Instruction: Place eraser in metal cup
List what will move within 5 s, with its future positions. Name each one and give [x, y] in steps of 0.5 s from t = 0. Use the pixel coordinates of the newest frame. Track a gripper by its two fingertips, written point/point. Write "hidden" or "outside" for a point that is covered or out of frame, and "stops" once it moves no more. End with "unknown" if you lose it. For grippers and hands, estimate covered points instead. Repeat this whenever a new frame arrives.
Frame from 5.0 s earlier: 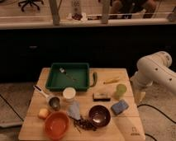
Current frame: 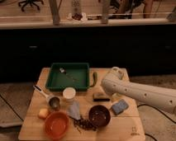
whiteboard eraser: [101, 97] [101, 96] [100, 96] [100, 96] [99, 95] [98, 95] [98, 95] [97, 94] [97, 94] [92, 93] [85, 92]
robot's right gripper: [113, 101]/[102, 86] [110, 102]/[100, 87] [108, 102]/[99, 87] [107, 103]/[98, 88] [107, 104]/[98, 89] [105, 102]/[100, 92] [104, 98]/[103, 96] [103, 96]/[102, 94] [100, 93]/[99, 92] [92, 90]/[91, 89] [85, 90]/[84, 89]

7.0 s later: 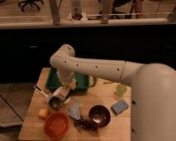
whiteboard eraser: [67, 91] [62, 94] [56, 98] [54, 100] [53, 101] [50, 101] [49, 102] [52, 103] [53, 104] stops
white paper cup: [62, 95] [62, 95] [62, 95] [62, 95] [62, 95] [62, 95] [63, 96] [65, 97] [68, 99] stops
robot's right gripper: [69, 87]/[67, 87] [63, 90]/[61, 90] [56, 96]/[54, 96] [53, 99]/[51, 99] [55, 100]/[47, 100] [60, 99]/[40, 100] [60, 99]/[39, 100] [60, 99]/[38, 101] [60, 98]/[39, 100] stops

